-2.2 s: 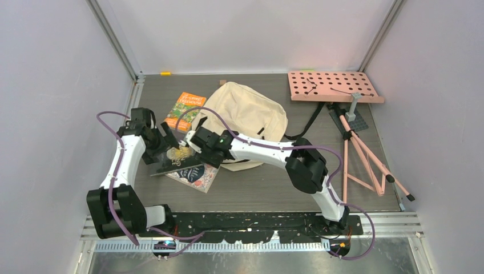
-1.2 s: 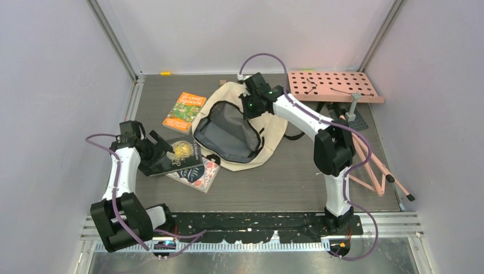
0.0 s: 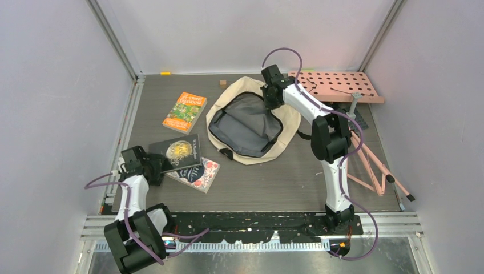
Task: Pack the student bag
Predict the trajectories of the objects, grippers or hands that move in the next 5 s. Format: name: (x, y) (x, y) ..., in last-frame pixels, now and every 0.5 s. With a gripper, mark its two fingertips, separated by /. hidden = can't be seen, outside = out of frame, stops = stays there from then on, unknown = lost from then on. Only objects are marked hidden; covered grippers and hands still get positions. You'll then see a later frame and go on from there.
black book with gold emblem: (175, 154) (172, 152) (169, 144) (183, 133) (205, 130) (220, 134) (231, 132) (240, 126) (243, 122) (248, 119) (251, 123)
robot's left gripper: (161, 175)/(163, 159) (153, 156)/(153, 152) (148, 148)/(149, 145) (150, 119)/(151, 116) (201, 123)/(202, 121) (202, 124)/(203, 122) (212, 125)/(213, 122) (220, 114)/(221, 112) (231, 110)/(232, 108) (243, 103)/(245, 101) (233, 114)/(245, 106)
robot's right gripper: (270, 109)/(271, 109) (271, 108)/(273, 108) (268, 108)/(280, 106) (263, 94)/(280, 92) (252, 109)/(267, 106) (247, 119)/(248, 119) (248, 106)/(249, 106) (247, 93)/(247, 93) (247, 93)/(247, 93) (247, 92)/(247, 92) (256, 90)/(256, 90)

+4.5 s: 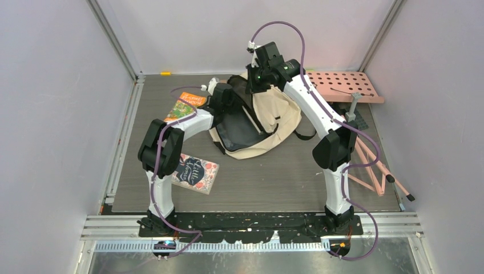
floral book: (191, 173) (191, 173) (191, 173) (191, 173) (191, 173) (192, 171) (193, 166) (188, 156) (191, 138) (196, 125) (198, 114)
robot's left gripper: (242, 104)/(245, 100) (232, 113)/(245, 105) (202, 118)/(216, 107) (175, 148)/(192, 134) (165, 181)/(179, 162) (174, 197)/(184, 177) (184, 171)/(184, 170) (176, 158)/(177, 155) (180, 139)/(181, 137) (183, 127)/(184, 126) (182, 124)/(186, 116)
robot's right gripper: (247, 92)/(247, 92) (258, 90)/(258, 90) (269, 99)/(275, 98) (265, 95)/(283, 92) (242, 95)/(259, 90) (208, 126)/(222, 119) (212, 136)/(225, 129) (219, 126)/(233, 122) (218, 102)/(230, 104) (210, 121)/(221, 121) (211, 117)/(214, 118)

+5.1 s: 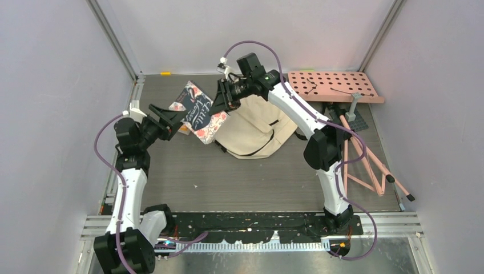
floral book: (198, 112) (197, 89) (197, 73) (188, 90) (178, 109) (172, 123) (174, 123) (177, 121) (204, 115) (211, 116) (215, 114)
robot's left gripper: (182, 122)/(185, 112) (191, 107)/(193, 96) (198, 92)/(197, 84) (198, 90)/(198, 88) (173, 122)/(174, 119) (168, 130)/(171, 126) (171, 131)/(174, 128) (173, 129)/(176, 126) (202, 122)/(204, 119) (211, 122)/(214, 119) (214, 120)/(217, 117)
robot's right gripper: (211, 113)/(214, 114) (212, 79)/(214, 81) (209, 81)/(211, 82) (214, 86)/(218, 89) (226, 118)/(239, 113) (218, 148)/(228, 137) (228, 142)/(231, 138) (231, 132)/(231, 132) (241, 108)/(241, 108) (236, 119)/(238, 118) (231, 120)/(238, 119)

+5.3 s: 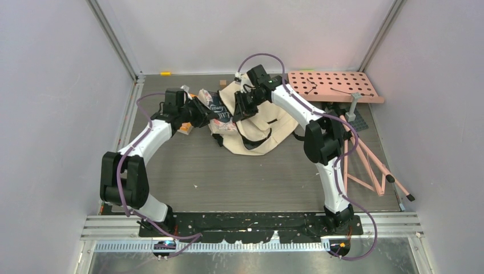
floral book: (217, 112) (221, 110) (232, 110) (245, 113) (252, 114) stops
robot's left gripper: (216, 119)/(218, 116) (214, 118)/(217, 115) (229, 118)/(231, 115) (245, 119)/(248, 117) (246, 123)/(256, 117) (234, 118)/(251, 114) (186, 97)/(208, 97) (181, 120)/(201, 124) (184, 115)/(199, 121) (186, 116)/(198, 121) (189, 117)/(190, 118)
robot's right gripper: (233, 122)/(236, 121) (243, 105)/(243, 105) (246, 90)/(246, 90) stops

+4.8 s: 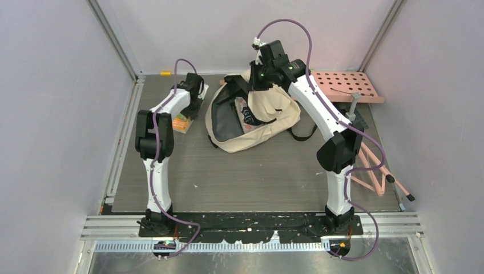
orange and green book: (183, 112) (182, 119) (185, 149) (190, 154) (190, 154) (192, 153) (202, 149) (206, 150) stops
robot's left gripper: (188, 118)/(191, 119) (187, 118)/(188, 118) (192, 150)/(193, 150) (179, 146)/(199, 140) (170, 159)/(189, 149) (177, 163)/(190, 154) (190, 159)/(192, 157) (195, 161)/(197, 159) stops
robot's right gripper: (248, 89)/(248, 89) (248, 89)/(248, 89) (247, 91)/(247, 91) (261, 93)/(261, 93) (274, 96)/(284, 97) (270, 93)/(288, 95) (245, 88)/(264, 85) (203, 137)/(216, 131) (214, 150)/(226, 145) (215, 153)/(226, 150) (209, 154)/(219, 153)

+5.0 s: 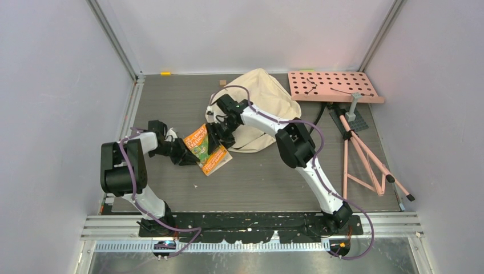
orange and green book: (207, 149) (205, 138) (201, 111) (199, 106) (196, 106) (193, 109) (181, 131) (180, 145) (180, 148) (181, 146) (188, 135)
robot's left gripper: (197, 163)/(199, 161) (191, 163)/(193, 161) (163, 128)/(178, 115) (178, 107)/(184, 93) (186, 95)/(187, 93) (183, 108)/(185, 105) (170, 131)/(173, 127) (170, 144)/(173, 141) (169, 147)/(172, 144) (171, 146)/(174, 143) (201, 124)/(204, 122)
robot's right gripper: (208, 155)/(218, 154) (209, 154)/(211, 154) (205, 121)/(207, 121) (200, 95)/(201, 95) (201, 100)/(203, 101) (225, 82)/(233, 84) (231, 107)/(246, 101) (223, 140)/(235, 130) (228, 137)/(238, 127) (236, 131)/(236, 131) (256, 96)/(256, 96)

